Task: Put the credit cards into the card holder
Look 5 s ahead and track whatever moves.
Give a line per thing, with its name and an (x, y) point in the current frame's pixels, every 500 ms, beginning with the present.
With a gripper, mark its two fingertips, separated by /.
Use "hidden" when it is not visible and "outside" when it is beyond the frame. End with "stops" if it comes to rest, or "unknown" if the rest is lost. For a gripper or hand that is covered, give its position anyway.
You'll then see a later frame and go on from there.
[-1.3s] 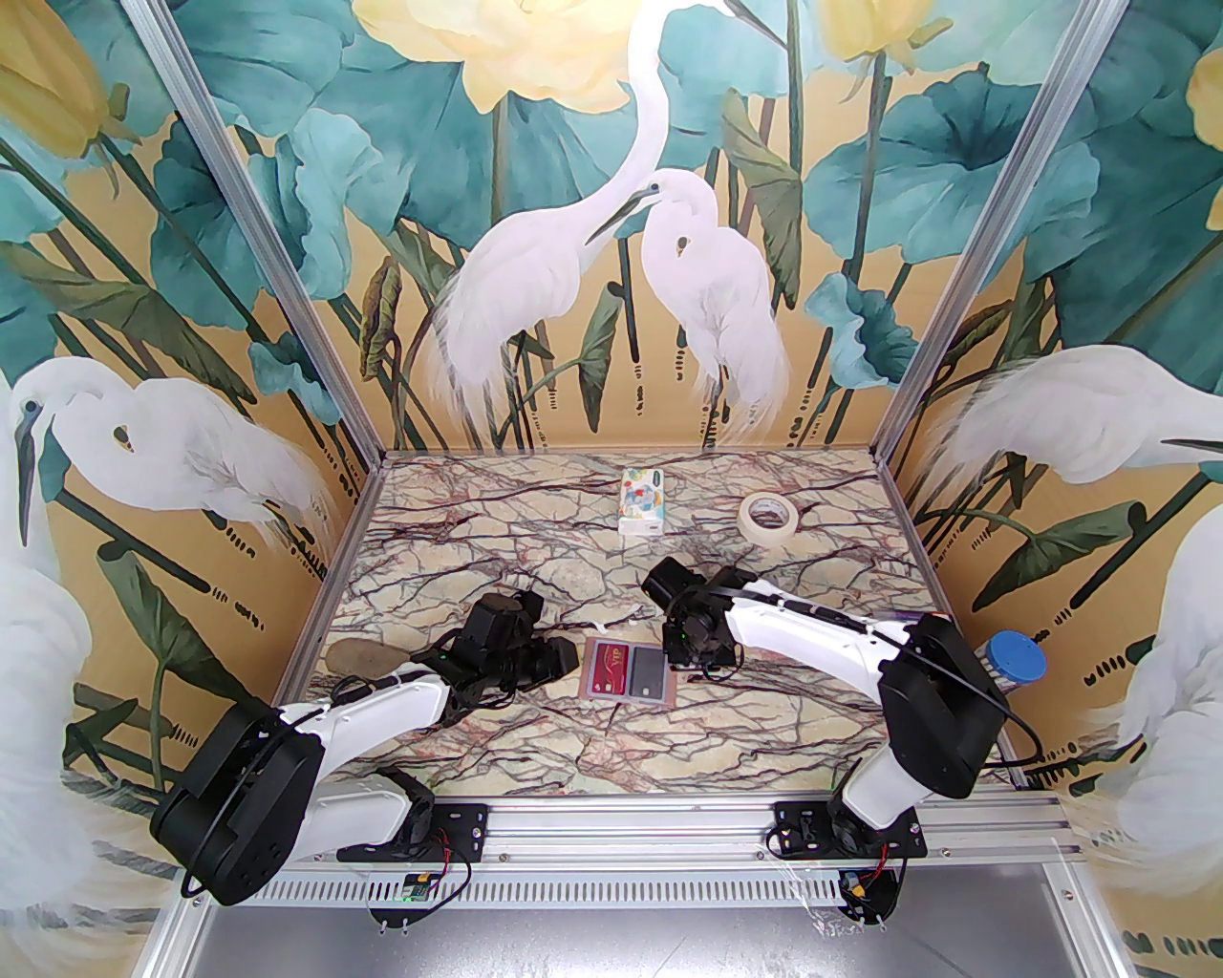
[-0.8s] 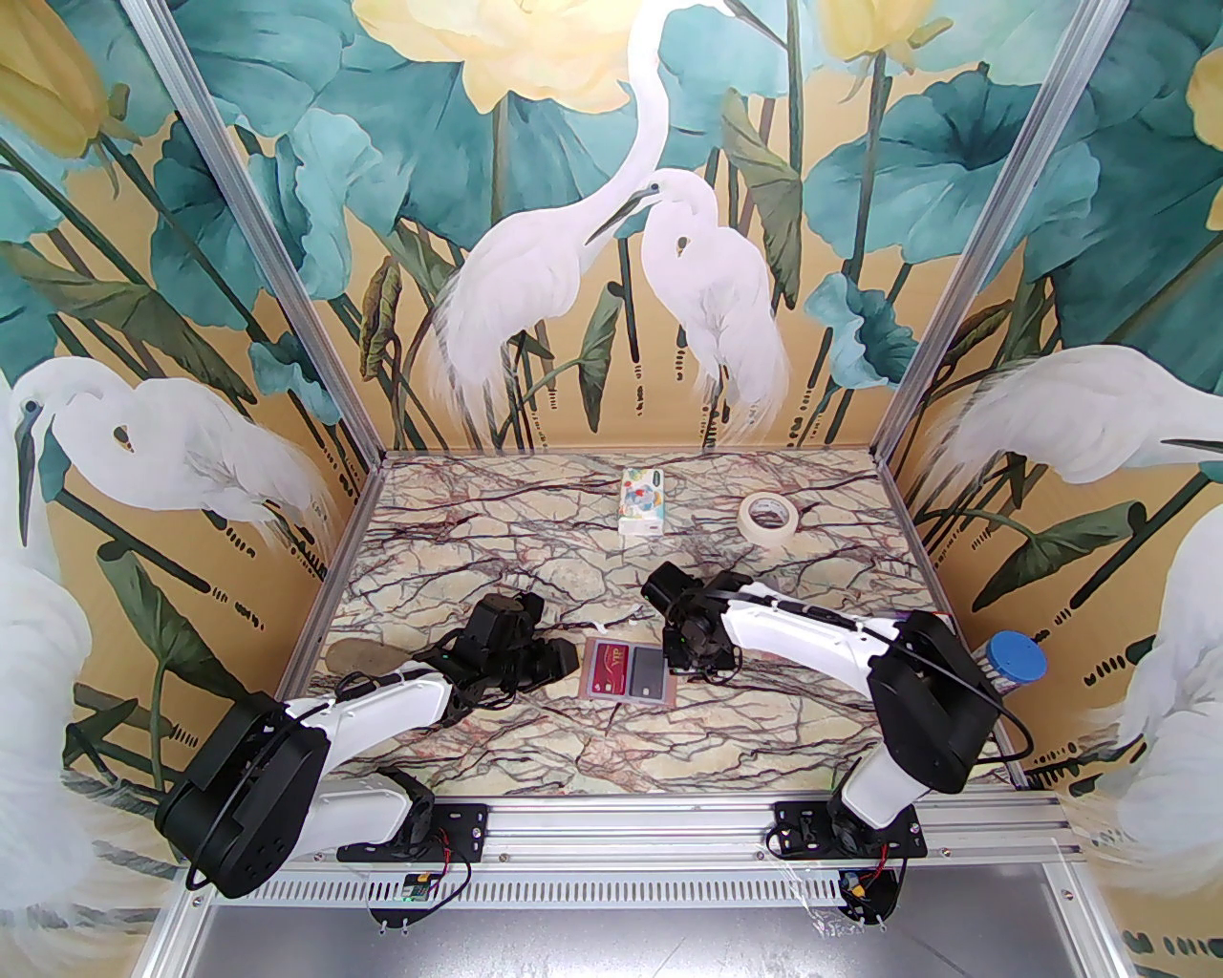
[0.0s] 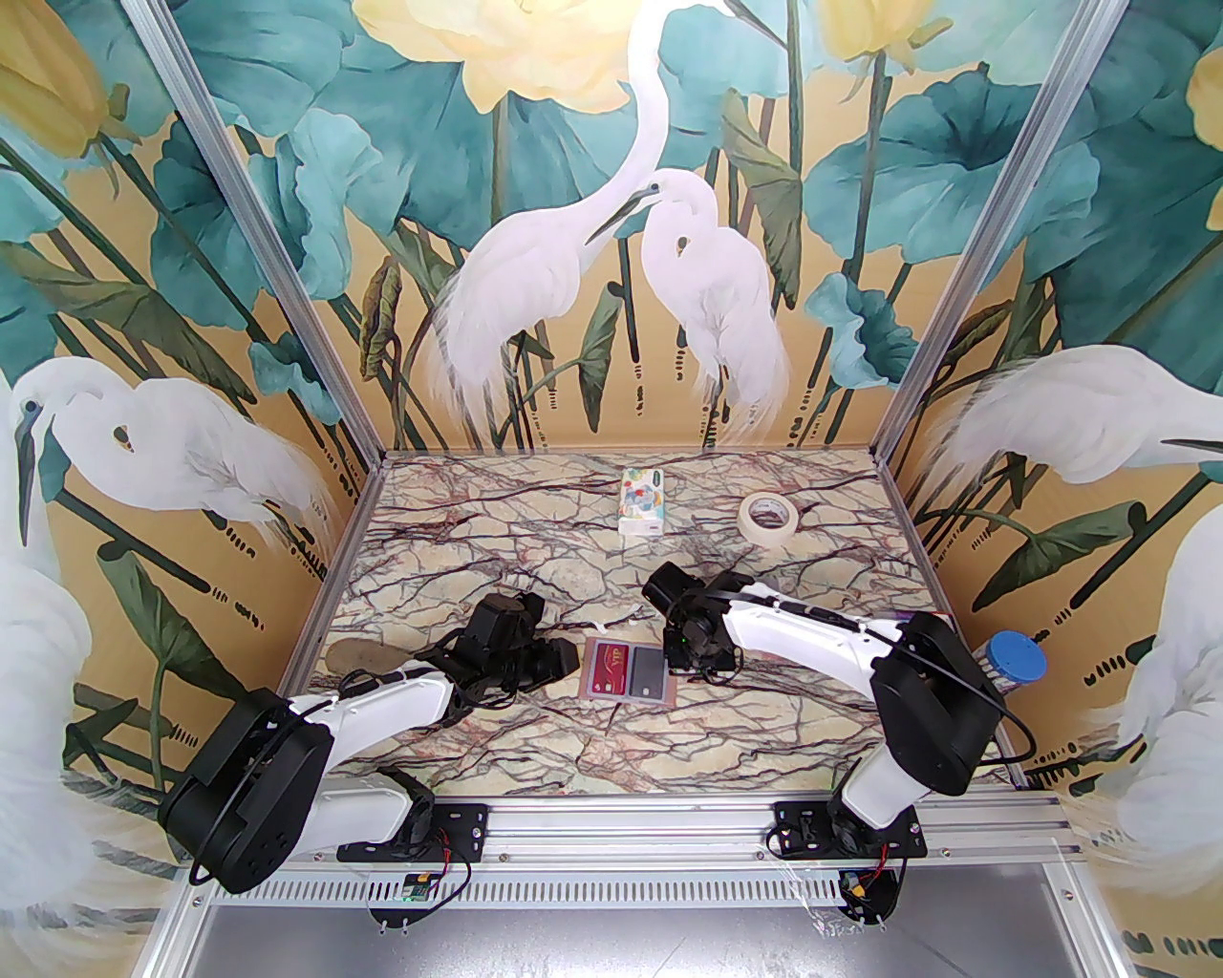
pink card holder: (627, 672) (627, 672) (627, 672) (627, 672) (627, 672) (631, 672) (640, 671) (648, 669) (652, 667) (637, 668) (632, 669)
left gripper: (577, 657)/(577, 667) (578, 659)/(578, 669) (580, 661)/(580, 672) (582, 663)/(582, 674) (588, 663)/(588, 674) (595, 663)/(595, 674) (607, 660)/(607, 672) (624, 654)/(624, 667) stops

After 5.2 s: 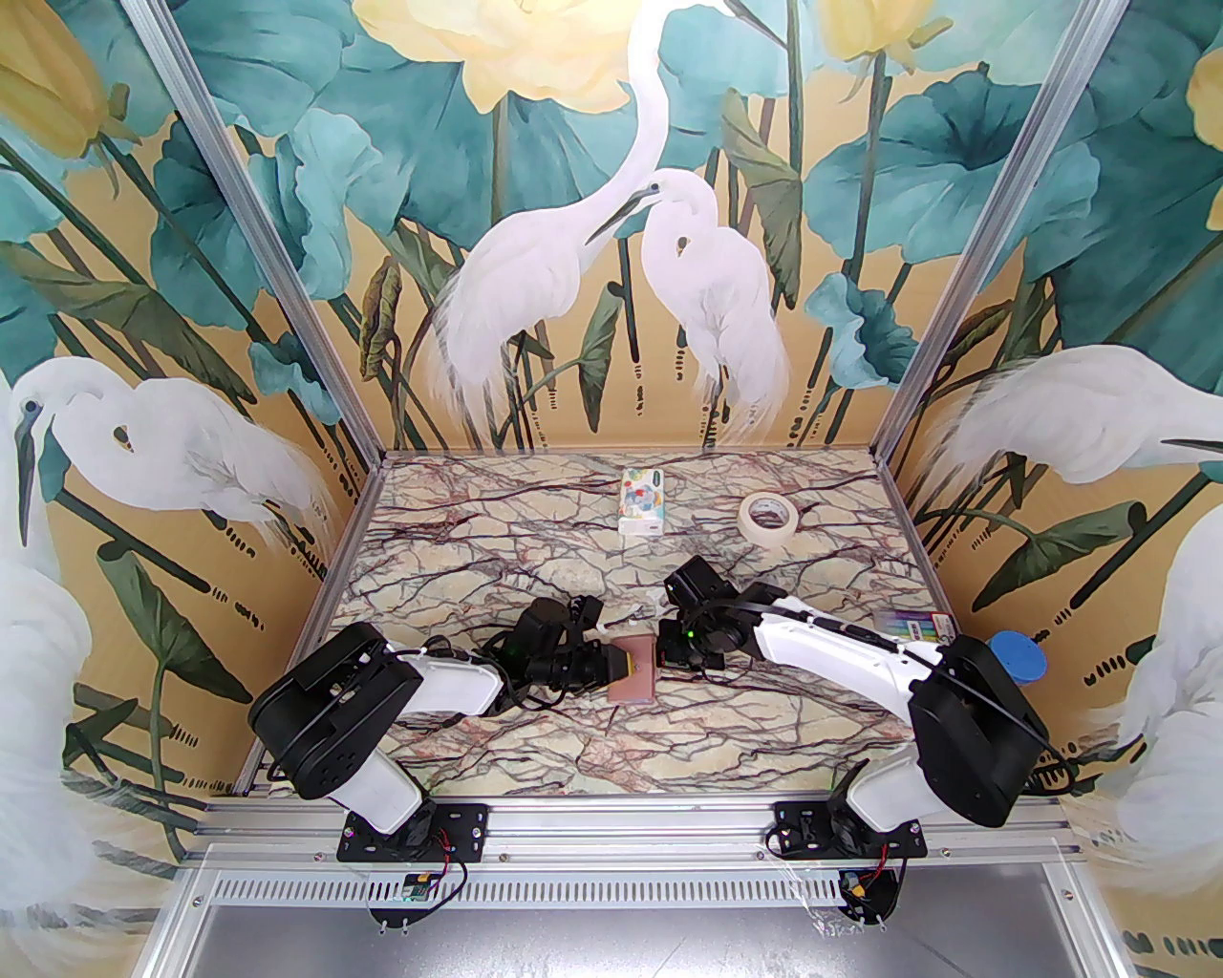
right gripper: (661, 665)/(661, 653) (653, 669)/(653, 657) (644, 672)/(644, 661) stops

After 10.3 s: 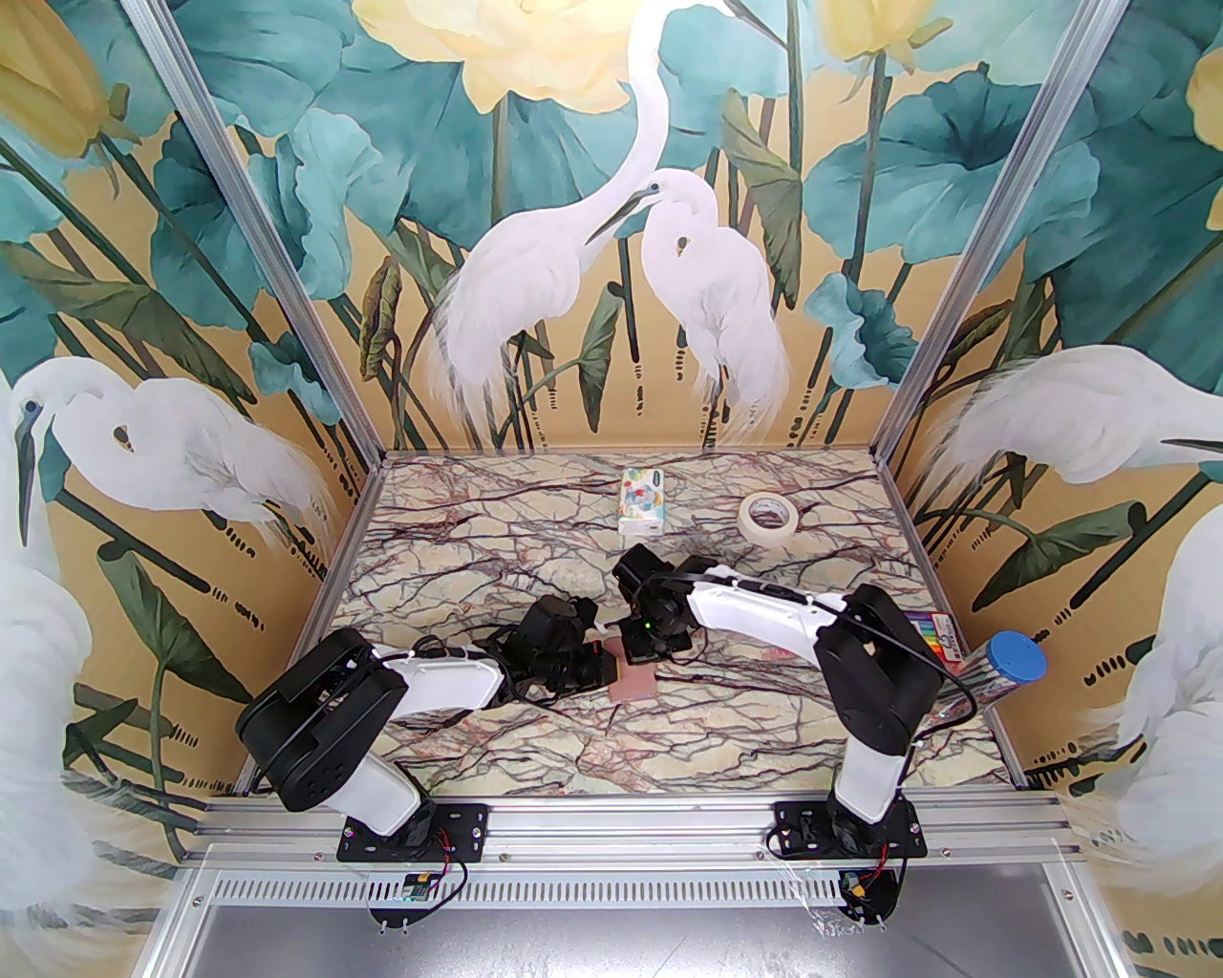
left gripper: (619, 665)/(619, 678) (619, 665)/(619, 678) (619, 665)/(619, 678) (619, 665)/(619, 678) (619, 665)/(619, 678) (619, 665)/(619, 678) (612, 658)/(614, 671) (577, 622)/(590, 632) (541, 587)/(565, 594) (455, 558)/(497, 556) (405, 585)/(478, 577)
right gripper: (631, 665)/(627, 655) (627, 667)/(623, 657) (627, 667)/(623, 657) (627, 667)/(623, 657) (627, 665)/(623, 656) (625, 663)/(621, 654) (628, 657)/(625, 646) (644, 625)/(642, 612) (659, 594)/(660, 577) (745, 569)/(776, 550) (785, 577)/(852, 577)

